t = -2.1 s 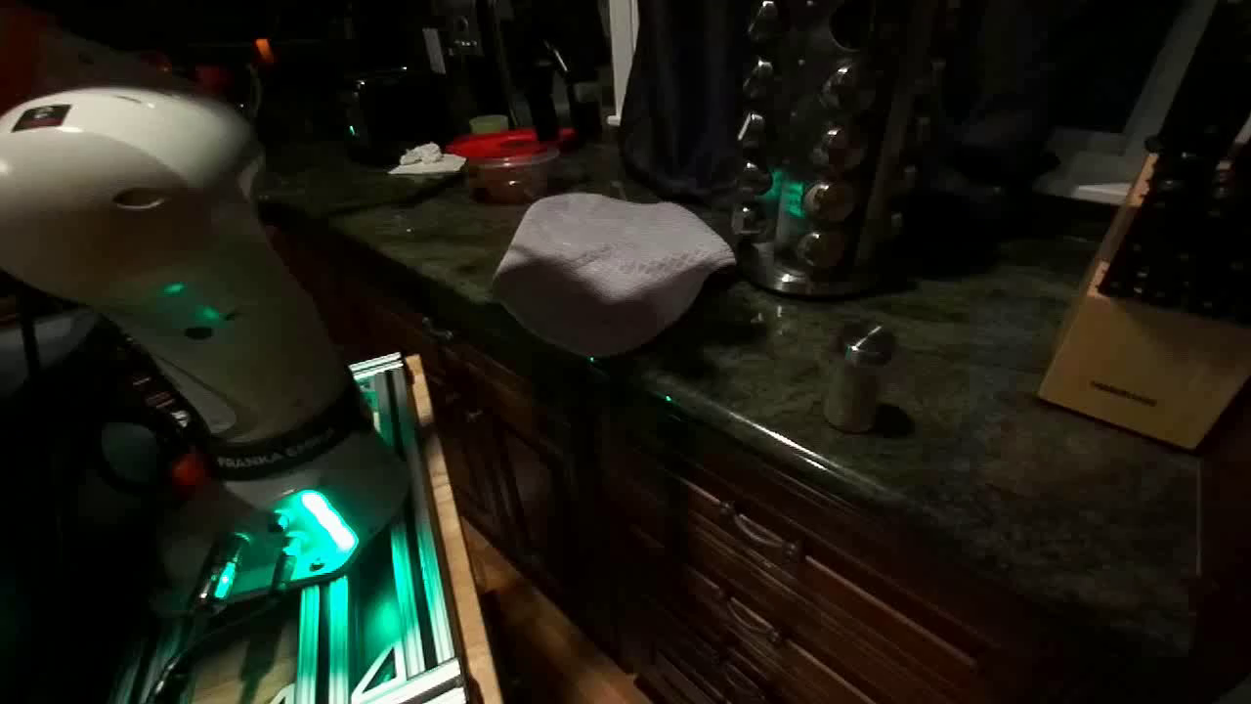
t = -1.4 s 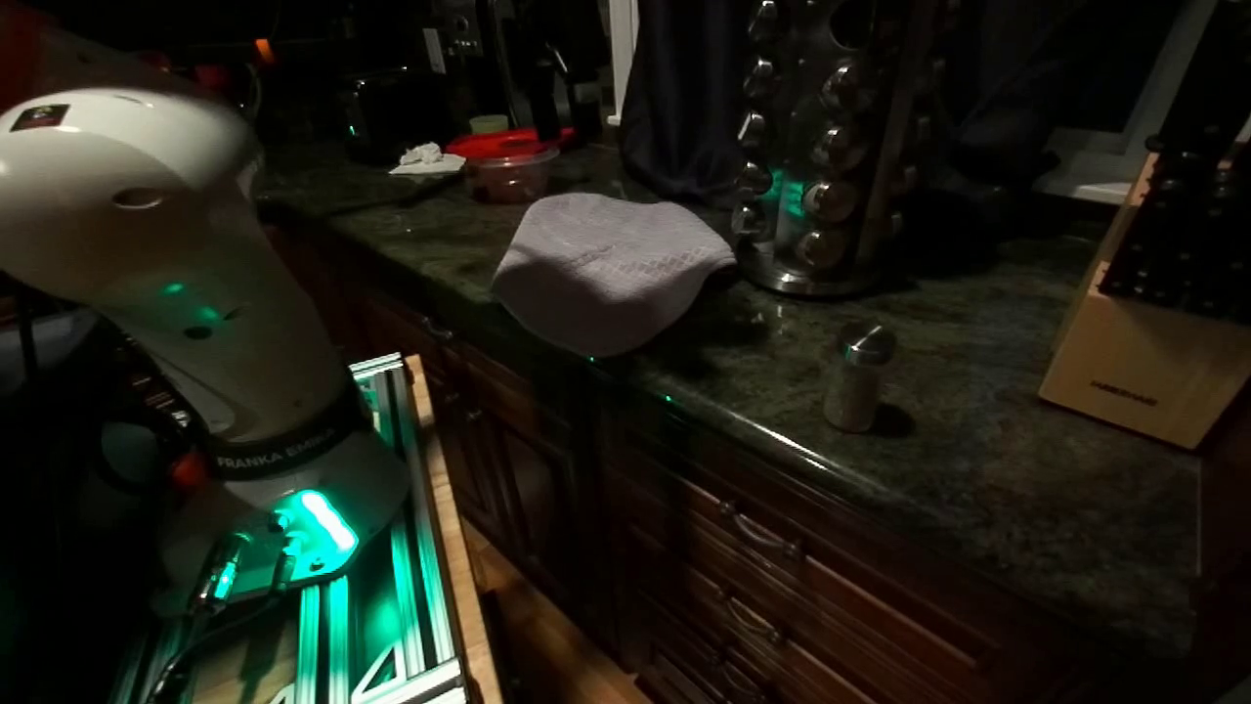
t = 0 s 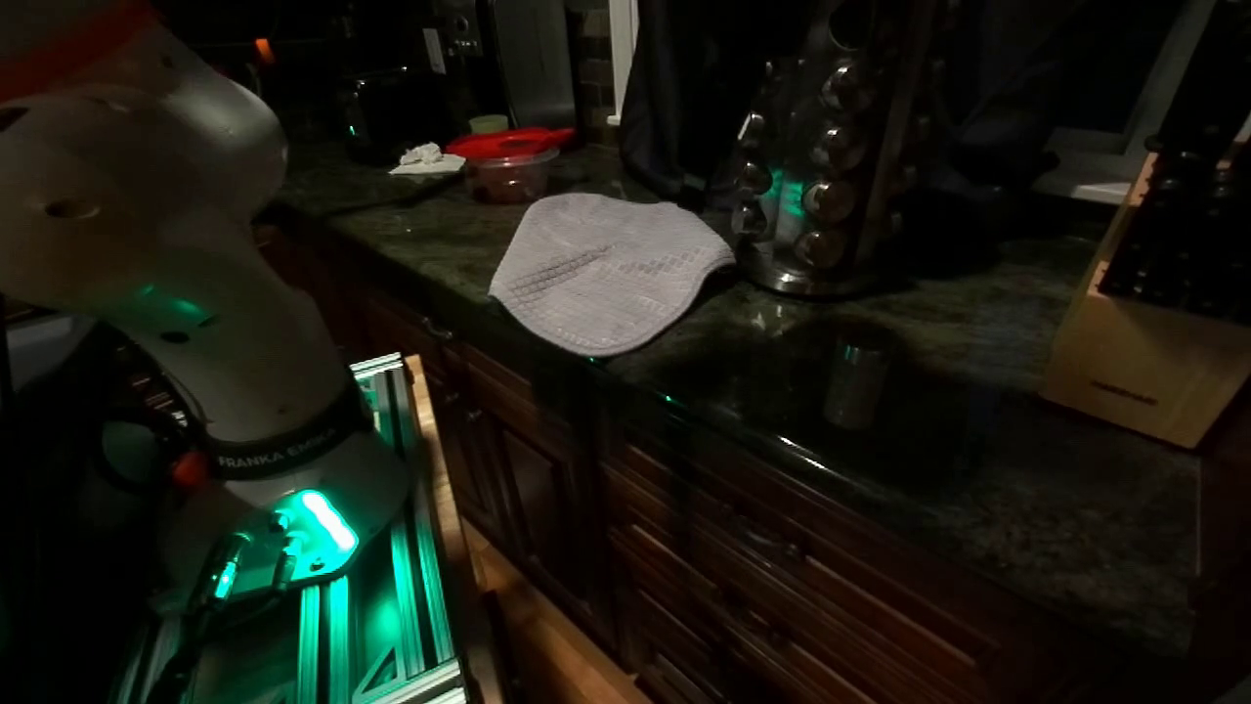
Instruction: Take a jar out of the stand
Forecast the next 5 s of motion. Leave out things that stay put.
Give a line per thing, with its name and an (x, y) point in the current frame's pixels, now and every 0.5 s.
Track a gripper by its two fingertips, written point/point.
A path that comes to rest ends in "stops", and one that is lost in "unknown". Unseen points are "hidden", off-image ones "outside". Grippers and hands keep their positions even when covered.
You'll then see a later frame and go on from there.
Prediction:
black robot gripper: (688, 108)/(753, 94) (707, 144)/(772, 124) (700, 196)/(768, 166) (727, 184)/(786, 153) (759, 180)/(808, 147) (782, 184)/(823, 145) (800, 185)/(836, 142) (819, 186)/(848, 138) (824, 183)/(852, 133) (822, 178)/(850, 128) (821, 173)/(851, 125)

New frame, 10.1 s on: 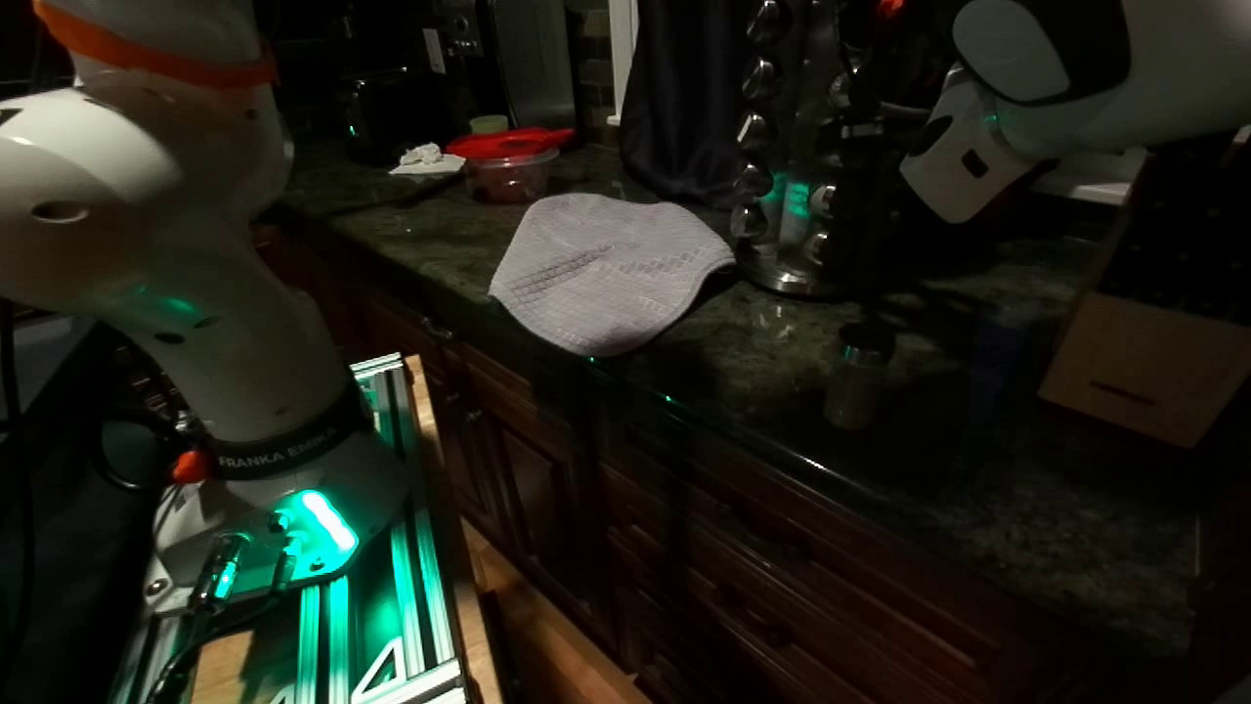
spice jar with metal lid: (842, 145) (844, 145) (848, 145) (852, 146) (855, 147) (859, 147) (866, 149) (870, 149) (874, 149) (884, 150) (886, 151)
revolving metal spice rack: (839, 125) (839, 125) (839, 126) (841, 127) (842, 128) (844, 130) (847, 131) (850, 131) (855, 131) (865, 133) (868, 133)
black robot gripper: (827, 156)/(862, 139) (829, 156)/(865, 139) (832, 156)/(870, 139) (836, 157)/(874, 140) (839, 158)/(877, 141) (843, 159)/(882, 141) (851, 160)/(890, 143) (854, 160)/(893, 143) (859, 161)/(898, 143) (869, 162)/(908, 144) (870, 162)/(909, 146)

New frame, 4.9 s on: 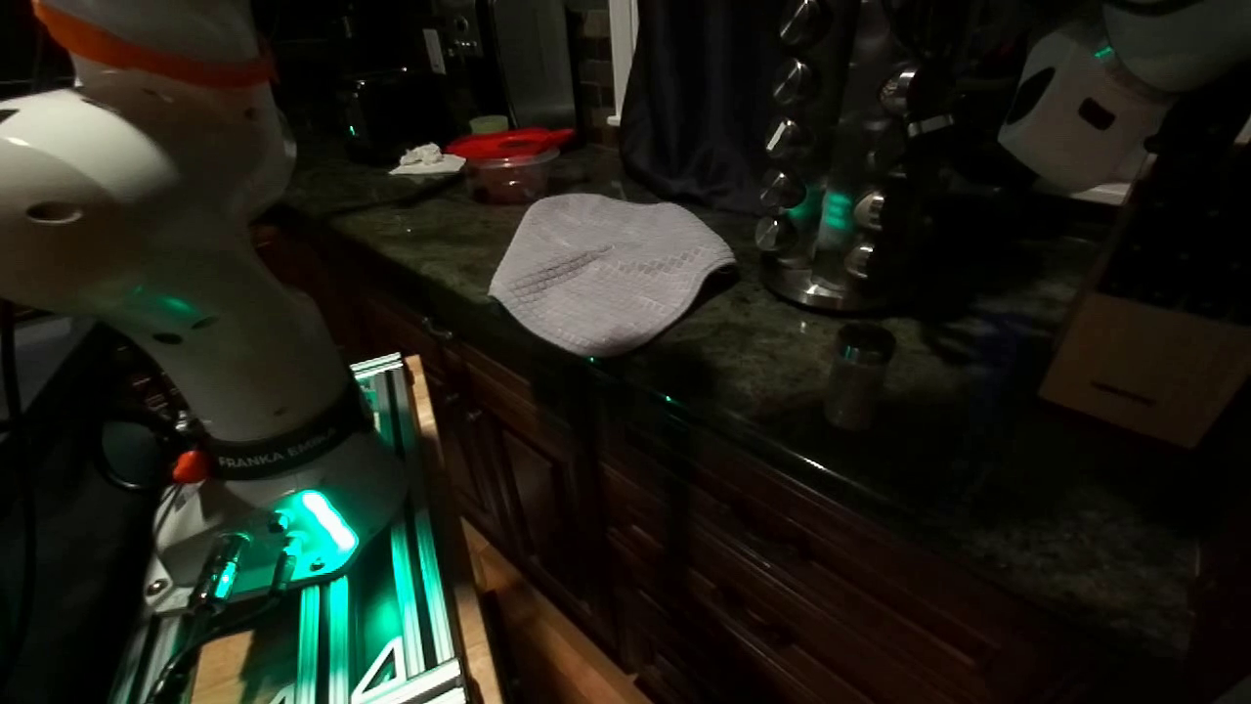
spice jar with metal lid: (887, 151) (881, 153) (880, 153) (886, 153) (888, 153) (897, 155) (907, 156) (913, 157) (920, 159) (928, 162) (936, 164)
revolving metal spice rack: (868, 133) (868, 133) (872, 135) (876, 135) (879, 135) (889, 137) (901, 140) (907, 141) stops
black robot gripper: (872, 162)/(911, 145) (864, 162)/(905, 149) (861, 162)/(904, 151) (866, 162)/(909, 151) (869, 163)/(912, 151) (877, 165)/(920, 153) (888, 166)/(931, 154) (894, 166)/(939, 155) (901, 168)/(946, 158) (909, 169)/(954, 162) (917, 172)/(964, 166)

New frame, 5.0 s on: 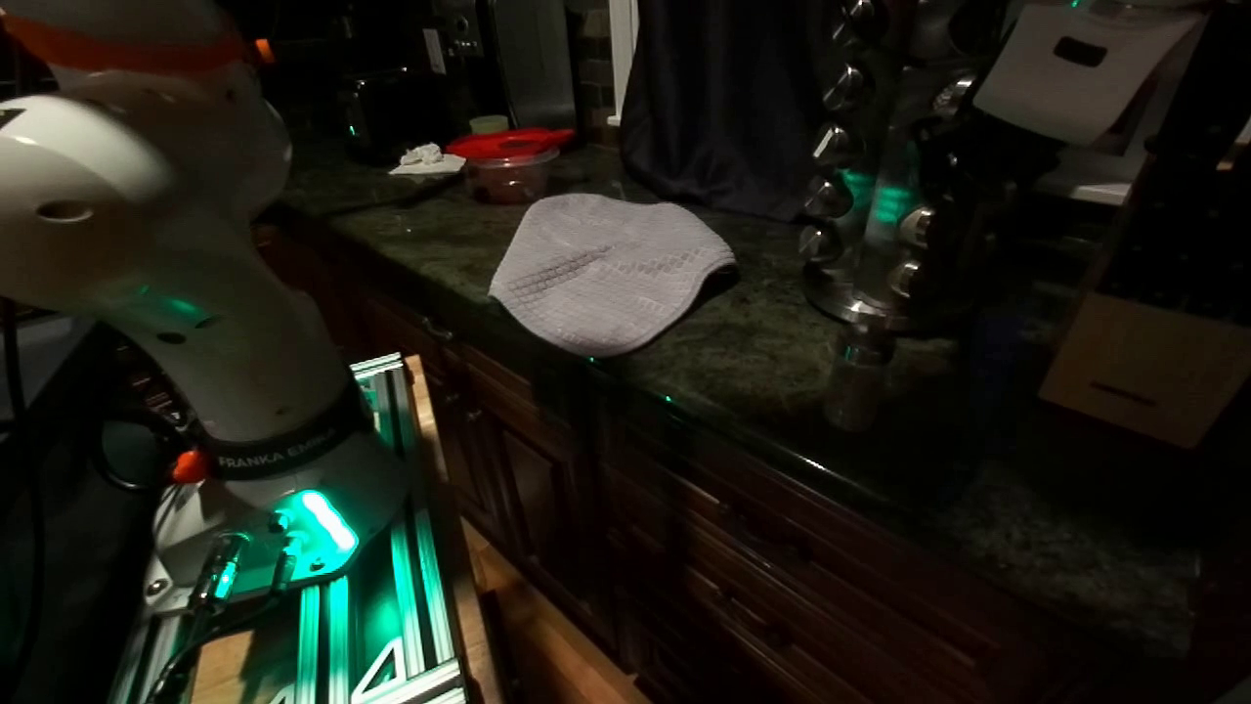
spice jar with metal lid: (936, 164) (939, 166) (942, 170) (946, 178) (948, 182) (953, 188) (955, 190) (960, 191) (964, 192) (963, 193) (955, 197)
black robot gripper: (917, 172)/(964, 166) (920, 174)/(966, 168) (923, 178)/(970, 173) (926, 186)/(975, 182) (926, 188)/(977, 187) (931, 194)/(982, 194) (933, 196)/(984, 196) (937, 196)/(987, 198) (940, 196)/(991, 199) (940, 196)/(991, 201) (931, 199)/(982, 205)

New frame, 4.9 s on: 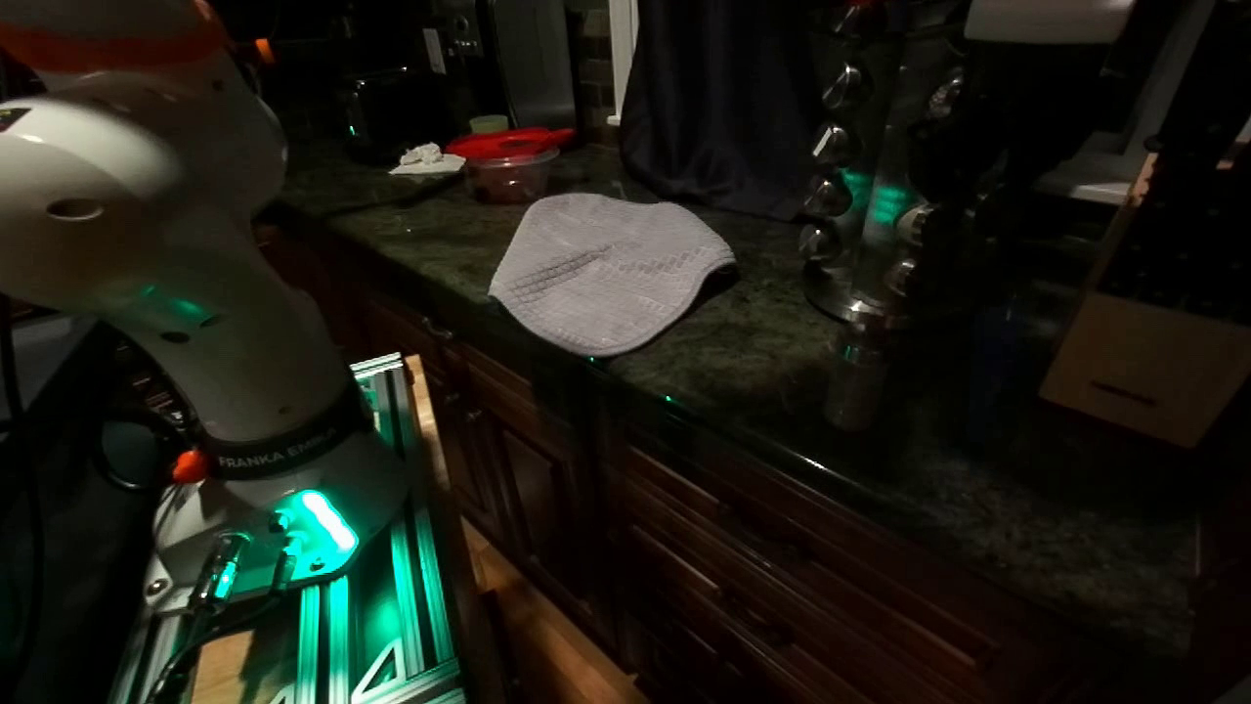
spice jar with metal lid: (960, 196) (922, 206) (862, 221) (825, 230) (805, 238) (797, 242) (793, 245) (788, 256) (783, 272) (788, 282) (797, 289)
black robot gripper: (936, 198)/(987, 203) (899, 208)/(950, 214) (839, 225)/(889, 225) (805, 238)/(851, 226) (789, 247)/(831, 227) (784, 252)/(824, 227) (781, 253)/(821, 227) (776, 263)/(817, 234) (770, 276)/(814, 247) (773, 286)/(818, 256) (782, 293)/(827, 262)

